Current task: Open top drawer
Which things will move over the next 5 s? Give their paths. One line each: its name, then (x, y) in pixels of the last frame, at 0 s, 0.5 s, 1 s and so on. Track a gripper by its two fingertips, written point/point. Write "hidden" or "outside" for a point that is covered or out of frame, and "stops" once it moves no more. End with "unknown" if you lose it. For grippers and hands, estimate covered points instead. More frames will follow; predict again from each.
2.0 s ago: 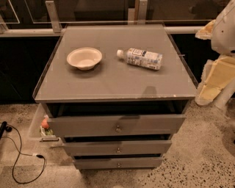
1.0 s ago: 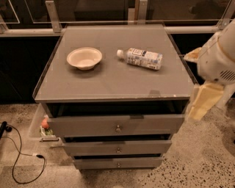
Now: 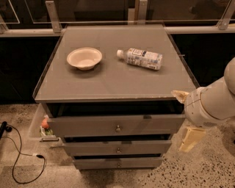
gray wooden drawer with knob: (117, 119) (117, 119) (117, 119) (117, 119) (117, 119) (117, 119) (117, 119) (117, 120) (117, 121) (117, 124) (117, 126)
robot gripper: (172, 93)/(183, 151) (169, 102)/(178, 155) (162, 105)/(170, 155) (155, 105)/(162, 153) (151, 105)/(158, 150) (150, 105)/(157, 147) (149, 106)/(155, 145) (148, 111)/(151, 134) (148, 116)/(150, 133) (150, 120)/(152, 136) (151, 124)/(153, 139)

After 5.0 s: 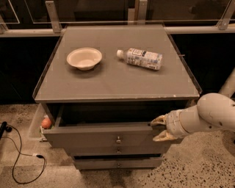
gray wooden drawer with knob: (117, 126) (117, 125) (117, 125) (117, 126) (117, 130) stops
robot gripper: (151, 124)/(153, 139) (152, 122)/(155, 146) (153, 120)/(157, 153) (154, 122)/(158, 156) (155, 130)/(157, 150) (155, 134)/(157, 144) (155, 134)/(157, 144) (155, 131)/(162, 158) (156, 128)/(168, 171) (155, 124)/(167, 175) (154, 126)/(161, 168)

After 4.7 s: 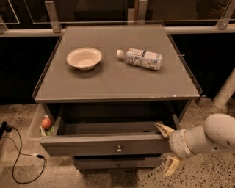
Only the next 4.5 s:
gray wooden drawer with knob: (117, 131) (117, 131) (117, 132) (117, 133) (117, 135) (117, 136) (117, 138) (117, 140) (117, 141) (117, 142)
robot gripper: (155, 124)/(166, 175) (154, 127)/(158, 164) (153, 130)/(156, 159) (153, 134)/(155, 157) (153, 138)/(155, 155) (161, 141)/(165, 167) (169, 144)/(175, 180) (174, 149)/(178, 187) (174, 152)/(175, 187) (173, 153)/(176, 187)

